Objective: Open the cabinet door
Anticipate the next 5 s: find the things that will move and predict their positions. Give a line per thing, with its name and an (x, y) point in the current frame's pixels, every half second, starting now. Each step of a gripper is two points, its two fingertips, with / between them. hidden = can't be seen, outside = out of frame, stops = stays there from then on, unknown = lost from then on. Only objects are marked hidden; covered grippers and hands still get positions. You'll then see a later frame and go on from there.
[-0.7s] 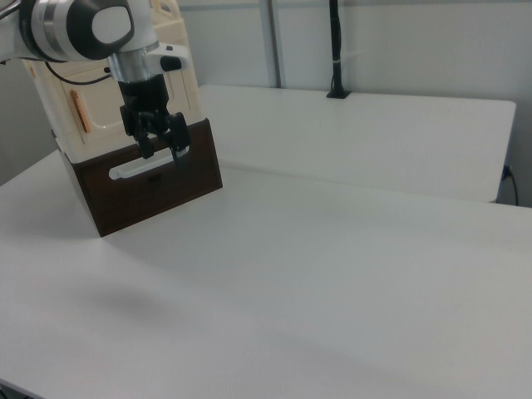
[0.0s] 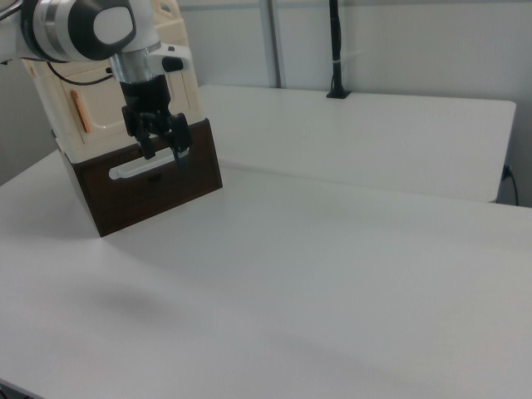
gripper: (182, 168)/(153, 159) (178, 156)/(142, 149) (138, 107)/(97, 109) (106, 102)/(68, 108) (96, 105)/(69, 112) (88, 113)/(80, 116) (91, 112)/(80, 115) (92, 112)/(79, 115) (92, 112)/(78, 116) (84, 113)/(72, 115) (84, 112)/(78, 114)

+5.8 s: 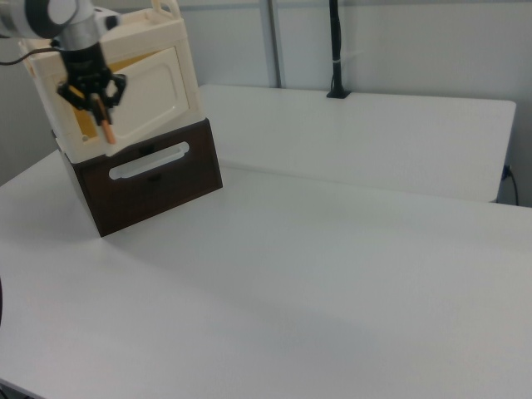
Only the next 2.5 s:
cream cabinet door with orange handle: (140, 99) (178, 93) (216, 87) stops
gripper: (113, 123)/(104, 125) (181, 112)/(138, 113) (189, 115)/(146, 114) (197, 130)/(159, 126) (199, 156)/(165, 150) (208, 160)/(174, 151)

